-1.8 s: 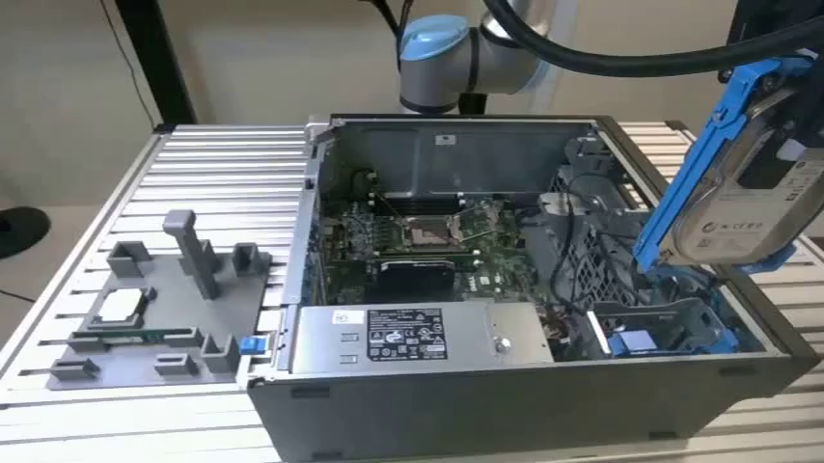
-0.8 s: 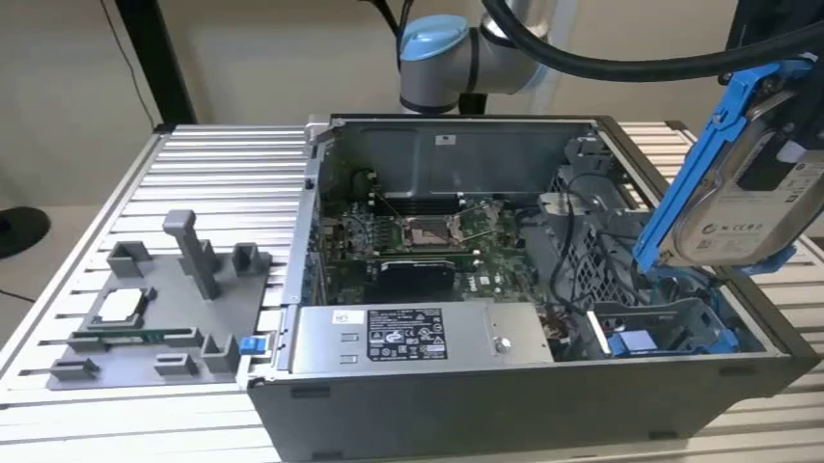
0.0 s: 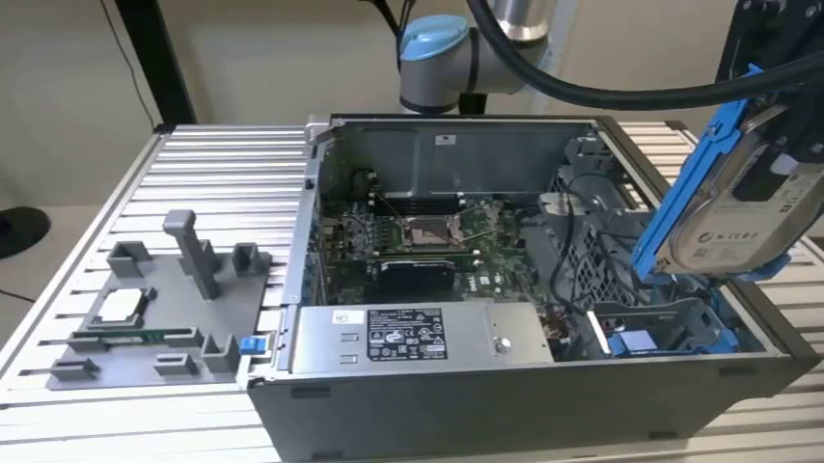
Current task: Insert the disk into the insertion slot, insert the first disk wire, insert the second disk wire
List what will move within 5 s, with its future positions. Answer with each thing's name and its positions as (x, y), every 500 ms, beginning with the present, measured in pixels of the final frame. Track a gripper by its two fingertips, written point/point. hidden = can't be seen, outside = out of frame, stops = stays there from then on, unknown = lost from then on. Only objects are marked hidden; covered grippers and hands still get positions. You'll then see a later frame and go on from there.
hard disk in blue caddy: (751, 181) (749, 188) (747, 194) (746, 196) (745, 198) (744, 199) (739, 209) (735, 216) (731, 221) (728, 224) (725, 227)
gripper: (732, 180)/(732, 180) (728, 191)/(728, 191) (725, 195)/(725, 195) (725, 195)/(725, 195) (724, 196)/(724, 196) (721, 200)/(721, 200) (714, 209)/(714, 209) (709, 217)/(709, 217) (705, 221)/(705, 221) stops

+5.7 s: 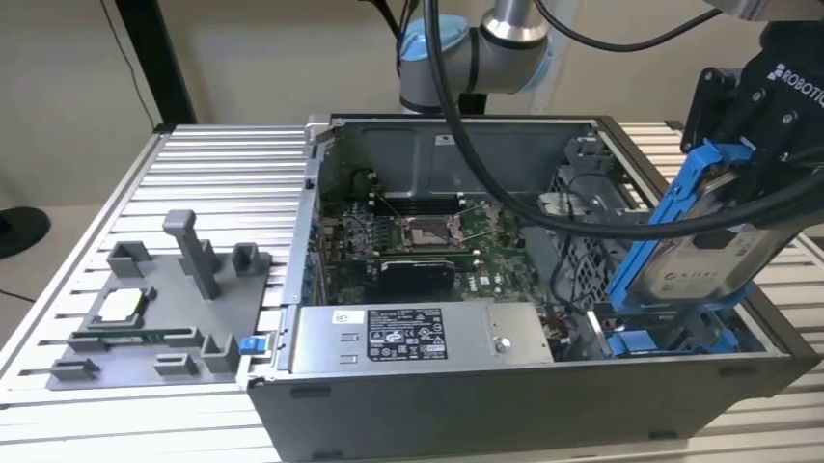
hard disk in blue caddy: (721, 230) (718, 235) (714, 241) (711, 246) (708, 251) (704, 257) (700, 260) (696, 265) (690, 273) (684, 281) (678, 288)
gripper: (694, 227)/(694, 227) (691, 233)/(691, 233) (690, 237)/(690, 237) (686, 244)/(686, 244) (681, 251)/(681, 251) (677, 256)/(677, 256) (673, 258)/(673, 258) (668, 262)/(668, 262) (663, 268)/(663, 268) (658, 275)/(658, 275) (654, 282)/(654, 282)

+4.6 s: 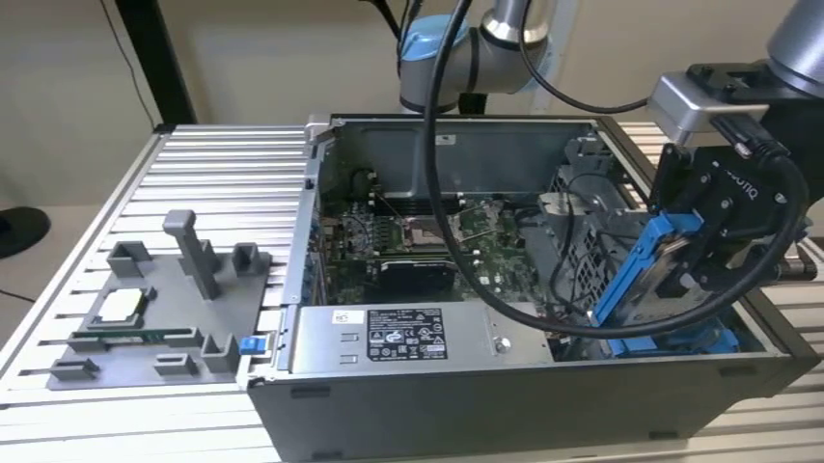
hard disk in blue caddy: (682, 283) (677, 289) (677, 291) (676, 295) (648, 334) stops
gripper: (657, 277)/(657, 277) (653, 283)/(653, 283) (653, 284)/(653, 284) (647, 267)/(664, 296) (640, 235)/(688, 316) (643, 229)/(693, 310) (645, 225)/(696, 307) (645, 225)/(696, 306) (644, 224)/(695, 305) (643, 221)/(693, 301) (645, 215)/(695, 294)

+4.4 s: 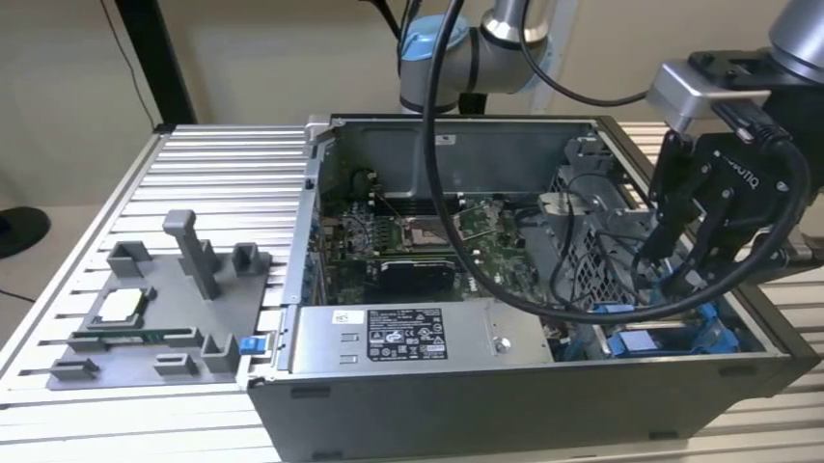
gripper: (643, 222)/(694, 302) (643, 218)/(693, 297) (651, 203)/(705, 283) (657, 201)/(712, 280) (669, 201)/(728, 278) (674, 199)/(735, 274) (666, 200)/(723, 274) (658, 202)/(712, 276) (652, 204)/(702, 277) (646, 206)/(692, 278) (641, 207)/(685, 279)

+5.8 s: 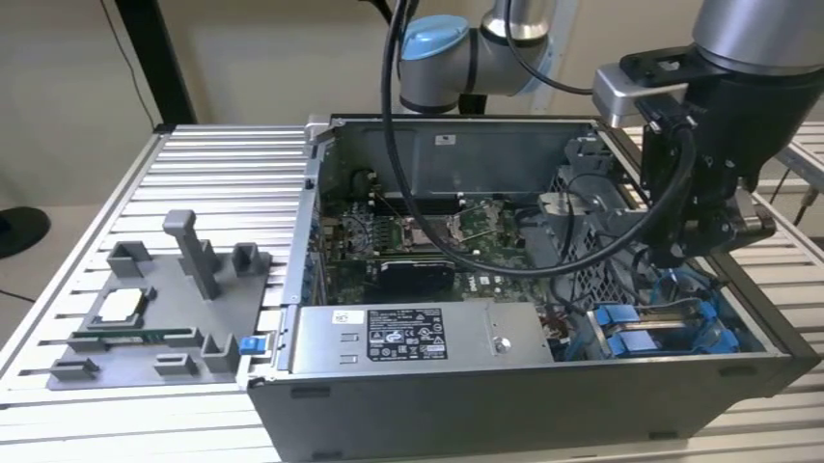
gripper: (642, 206)/(685, 277) (645, 206)/(689, 277) (660, 249)/(660, 249) (660, 249)/(660, 249) (660, 249)/(660, 249) (660, 249)/(660, 249) (666, 254)/(666, 254) (677, 266)/(677, 266) (692, 285)/(692, 285) (702, 300)/(702, 300) (701, 302)/(701, 302)

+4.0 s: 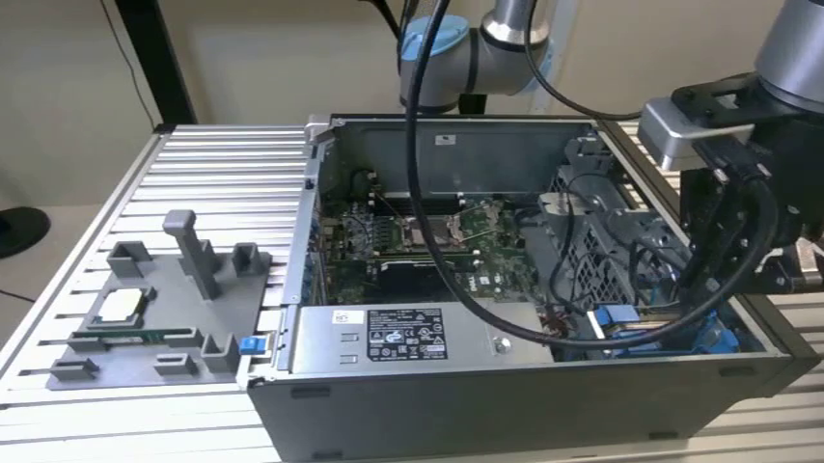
gripper: (692, 285)/(692, 285) (702, 300)/(702, 300) (701, 302)/(701, 302) (696, 298)/(696, 298) (692, 294)/(692, 294) (692, 294)/(692, 294) (691, 293)/(691, 293) (688, 288)/(688, 288) (683, 282)/(683, 282) stops

